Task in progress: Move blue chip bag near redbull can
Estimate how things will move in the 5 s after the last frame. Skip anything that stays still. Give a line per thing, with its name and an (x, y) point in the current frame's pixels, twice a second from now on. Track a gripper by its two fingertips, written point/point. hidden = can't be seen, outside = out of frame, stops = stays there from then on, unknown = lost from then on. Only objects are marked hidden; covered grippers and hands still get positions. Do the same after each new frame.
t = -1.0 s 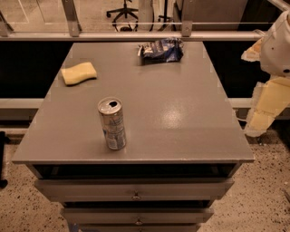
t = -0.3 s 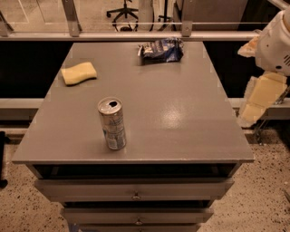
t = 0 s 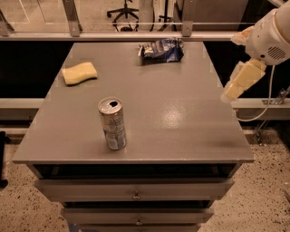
blue chip bag: (161, 50) (161, 50) (161, 50) (161, 50) (161, 50) (161, 50) (161, 50) (159, 50) (153, 49) (153, 52) (154, 55)
robot gripper: (224, 99)/(232, 39) (216, 88)/(227, 34) (203, 81)/(220, 31) (183, 67)/(205, 27) (166, 59)/(191, 26) (163, 60)/(186, 30) (159, 60)/(180, 34) (158, 56)/(172, 39) (163, 50)/(165, 46) (166, 49)/(167, 45) (169, 48)/(170, 44)

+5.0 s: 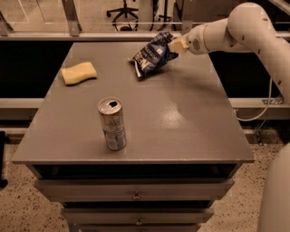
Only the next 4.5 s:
blue chip bag: (154, 55) (161, 66) (170, 79) (171, 92) (170, 107) (160, 117) (155, 122) (153, 123) stops
redbull can: (112, 123) (112, 123) (112, 123) (112, 123) (112, 123) (112, 123) (111, 124) (108, 126) stops
robot gripper: (169, 48)/(170, 44) (177, 55)/(178, 51) (187, 67)/(190, 61) (190, 77)/(193, 71) (192, 90)/(194, 82) (182, 100)/(184, 92) (176, 107)/(178, 95) (171, 111)/(173, 94) (180, 119)/(187, 79) (201, 112)/(212, 66)

